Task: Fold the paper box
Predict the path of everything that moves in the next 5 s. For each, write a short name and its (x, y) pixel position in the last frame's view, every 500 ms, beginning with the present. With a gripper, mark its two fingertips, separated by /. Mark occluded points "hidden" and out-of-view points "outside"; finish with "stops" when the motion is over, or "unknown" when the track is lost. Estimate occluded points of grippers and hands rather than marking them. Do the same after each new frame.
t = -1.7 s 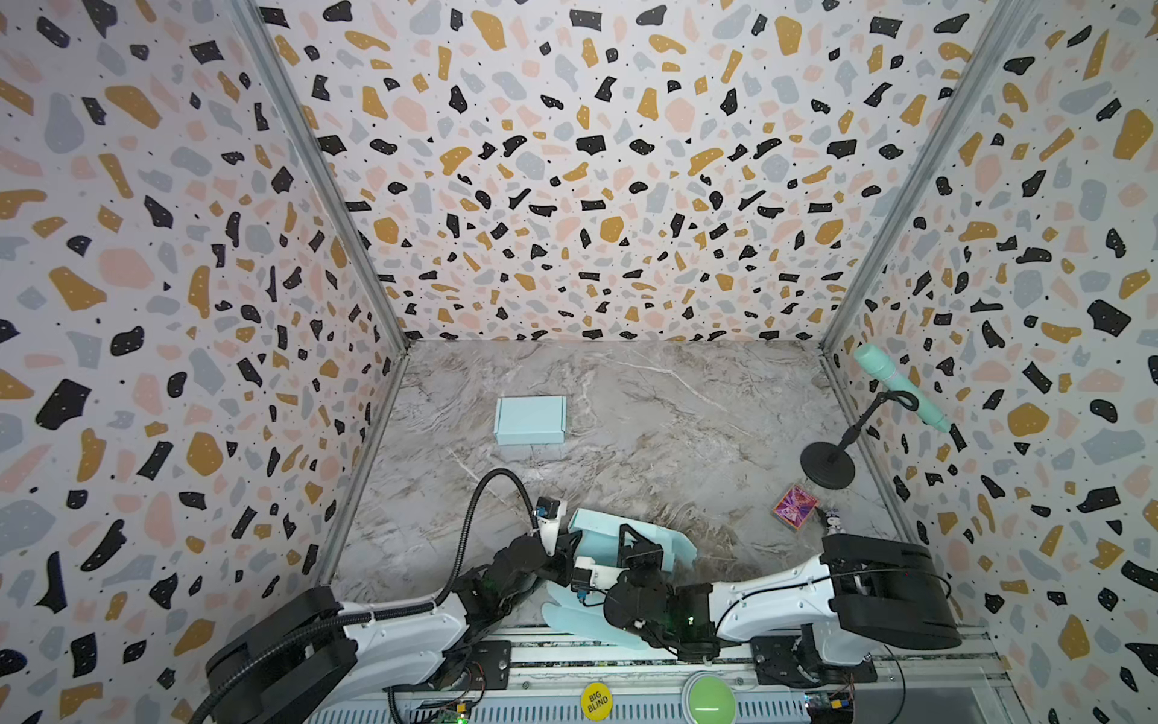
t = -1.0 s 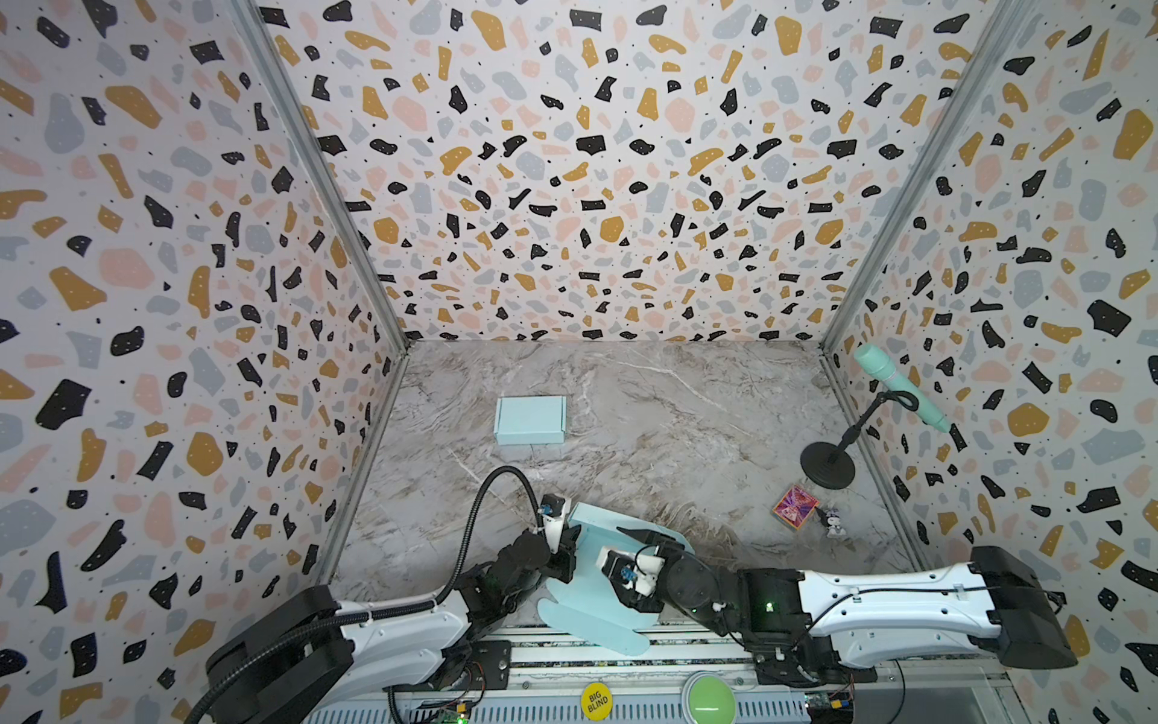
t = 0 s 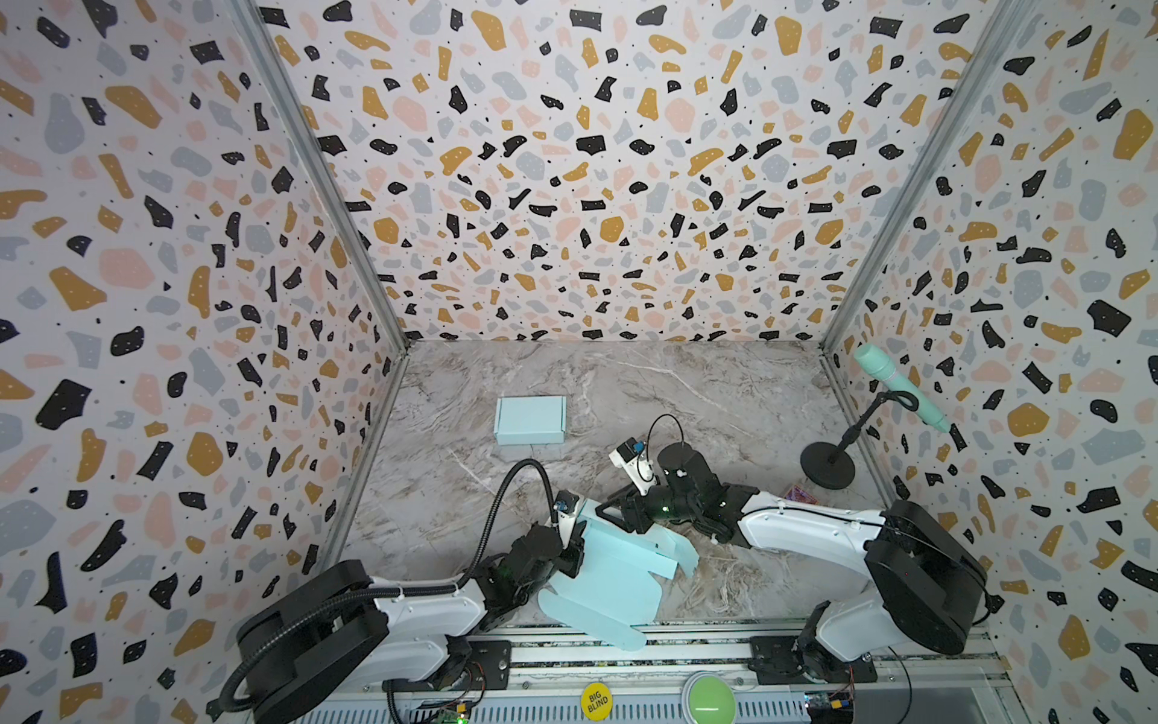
robot's right gripper: (596, 508)/(607, 499) (600, 513)/(607, 508) (604, 522)/(611, 518) (603, 526)/(609, 522) (604, 527)/(610, 524) (606, 534)/(612, 532) (620, 530)/(625, 529) (627, 530)/(631, 531) (651, 497)/(659, 498) (648, 494)/(656, 494) (620, 516)/(624, 515)

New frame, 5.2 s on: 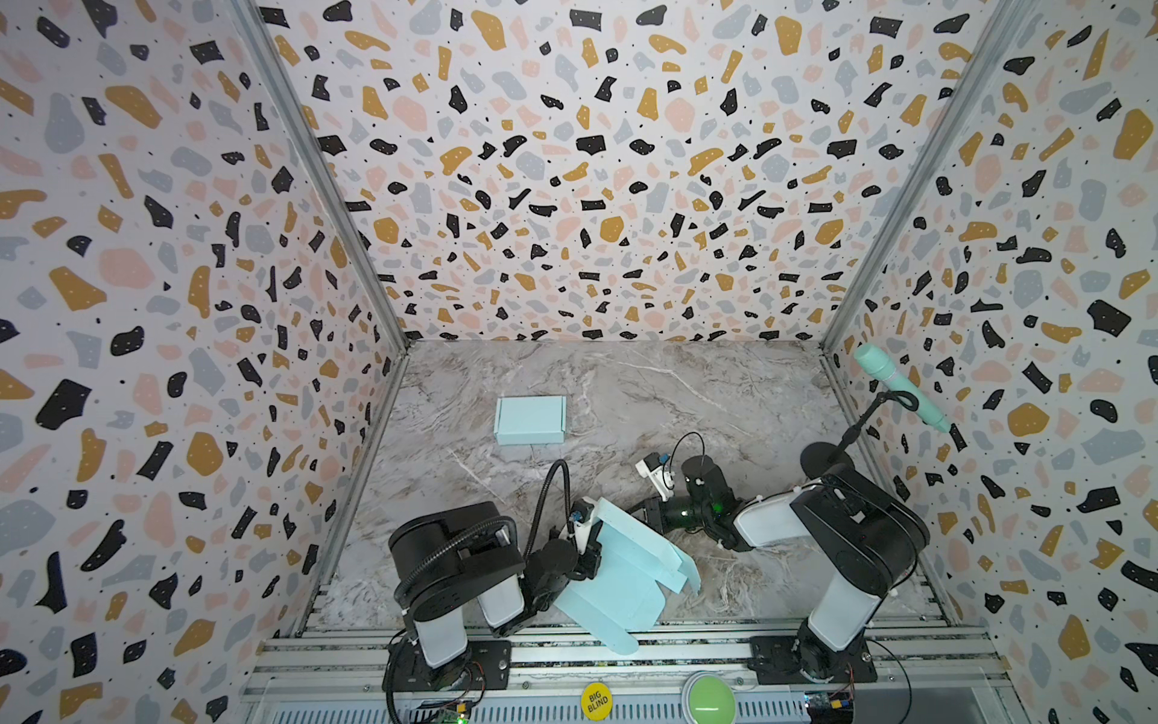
light blue paper box with flaps: (624, 572) (619, 574) (616, 576) (615, 577) (613, 578) (612, 576) (615, 563) (612, 541) stops
robot's left gripper: (598, 520)/(601, 522) (596, 522)/(599, 523) (594, 523)/(597, 525) (593, 523)/(599, 526) (590, 518)/(600, 524) (591, 519)/(595, 521) (578, 512)/(580, 512) (567, 494)/(570, 494) stops
robot's right gripper: (617, 518)/(621, 517) (613, 521)/(617, 519) (613, 522)/(616, 521) (616, 526)/(620, 524) (616, 530)/(620, 528) (620, 525)/(623, 523) (669, 476)/(670, 475) (658, 516)/(658, 516) (663, 501)/(663, 501) (658, 498)/(658, 498) (631, 495)/(631, 495)

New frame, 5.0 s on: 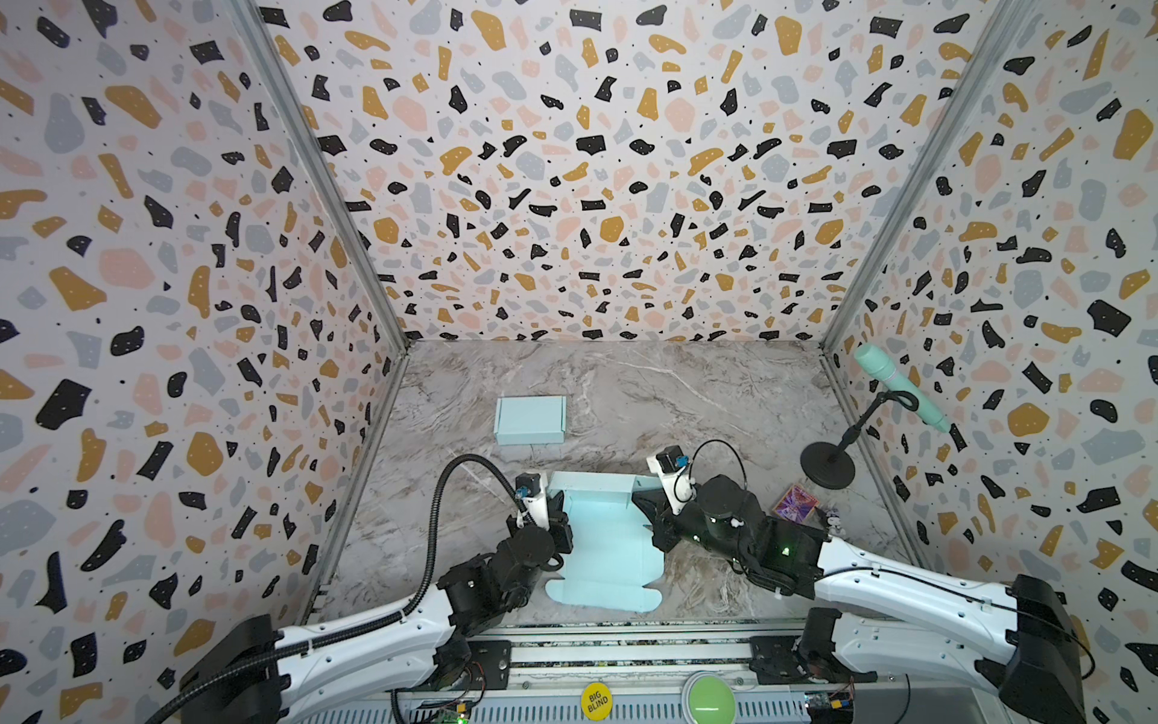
robot's right gripper: (631, 495)/(631, 495) (696, 498)/(701, 488) (689, 506)/(692, 501) (663, 513)/(663, 506) (651, 500)/(651, 499) (649, 501)/(651, 494) (700, 496)/(711, 481) (663, 531)/(668, 511) (647, 531)/(652, 516) (627, 507)/(638, 496) (628, 492)/(639, 486)

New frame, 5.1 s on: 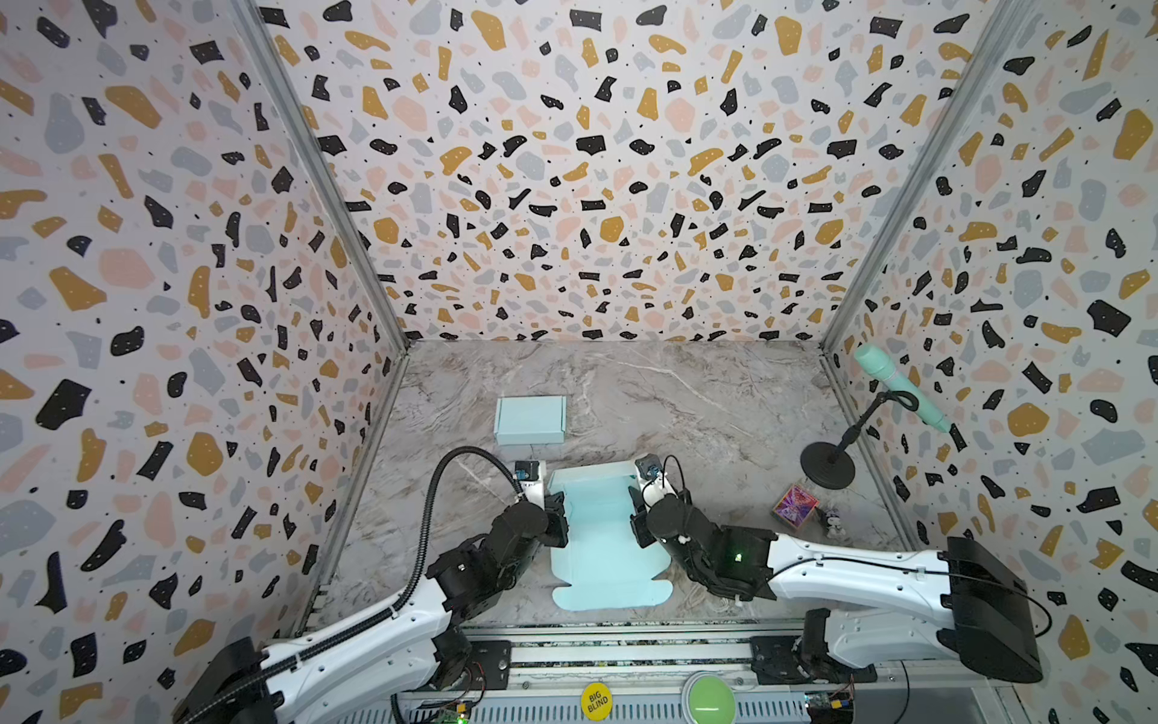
light blue paper box with flaps: (608, 534) (617, 536) (628, 534) (631, 534) (635, 536) (636, 539) (638, 538) (639, 535) (639, 532) stops
robot's left gripper: (561, 496)/(564, 496) (572, 498)/(574, 498) (581, 498)/(584, 498) stops
robot's right gripper: (629, 487)/(640, 482) (645, 477)/(650, 475) (655, 472)/(657, 471) (659, 473)/(661, 472) (665, 482)/(676, 479) (664, 500)/(677, 496) (669, 499)/(679, 496) (673, 493)/(674, 493) (672, 487)/(673, 486) (667, 478)/(669, 478) (661, 474)/(666, 473)

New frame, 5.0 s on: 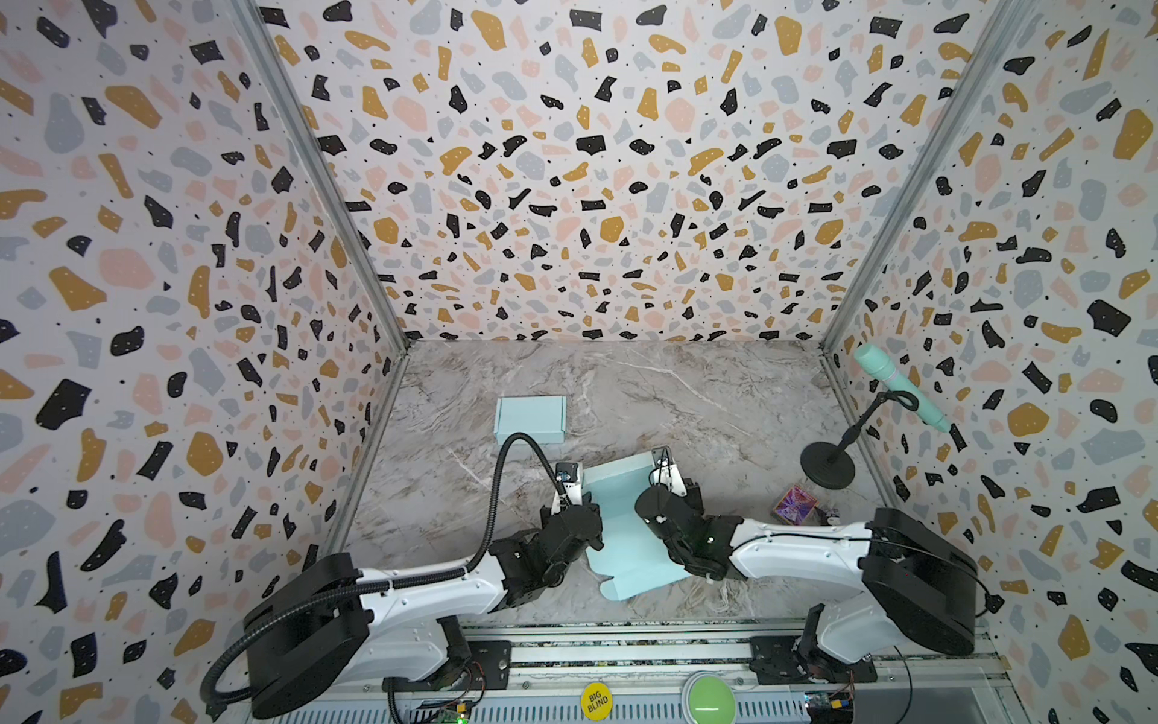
light blue paper box with flaps: (635, 525) (642, 529) (630, 536) (620, 552) (621, 563) (618, 563) (616, 565) (615, 565) stops
robot's right gripper: (661, 474)/(666, 473) (667, 474)/(677, 473) (657, 504)/(683, 493) (671, 456)/(699, 444) (634, 495)/(653, 483) (622, 518)/(635, 506) (624, 521)/(638, 510) (628, 524)/(646, 513) (626, 528)/(643, 516) (624, 534)/(639, 524) (622, 541)/(636, 531)

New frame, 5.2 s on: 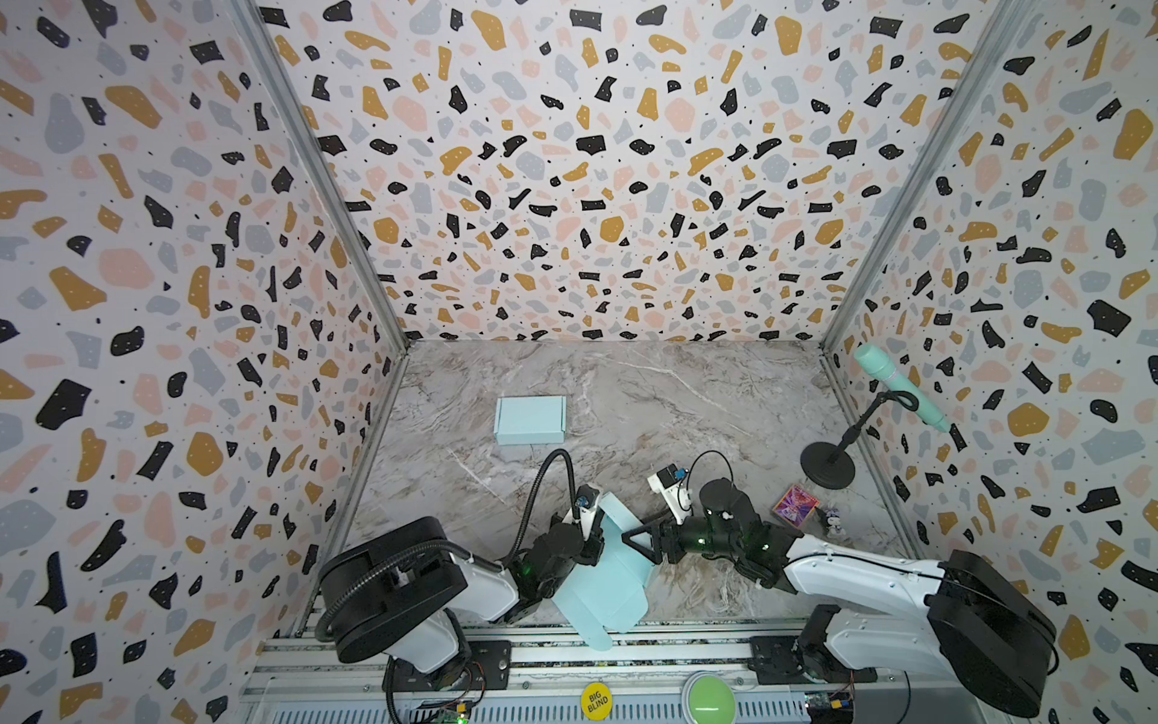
light blue paper box with flaps: (604, 567) (604, 567) (605, 566) (606, 565) (608, 562) (613, 554) (620, 542) (622, 536) stops
robot's left gripper: (596, 506)/(603, 510) (594, 507)/(605, 513) (583, 515)/(597, 523) (573, 518)/(591, 525) (552, 534)/(572, 536) (547, 537)/(568, 538) (544, 537)/(571, 537) (560, 545)/(580, 545) (573, 536)/(578, 536) (572, 529)/(573, 529) (572, 517)/(573, 517)
robot's right gripper: (622, 536)/(637, 524) (621, 534)/(637, 522) (616, 533)/(635, 520) (619, 532)/(637, 520) (627, 525)/(643, 515) (641, 520)/(655, 514) (651, 520)/(664, 516) (653, 522)/(665, 518) (655, 525)/(668, 520) (660, 532)/(679, 522) (671, 533)/(695, 519)

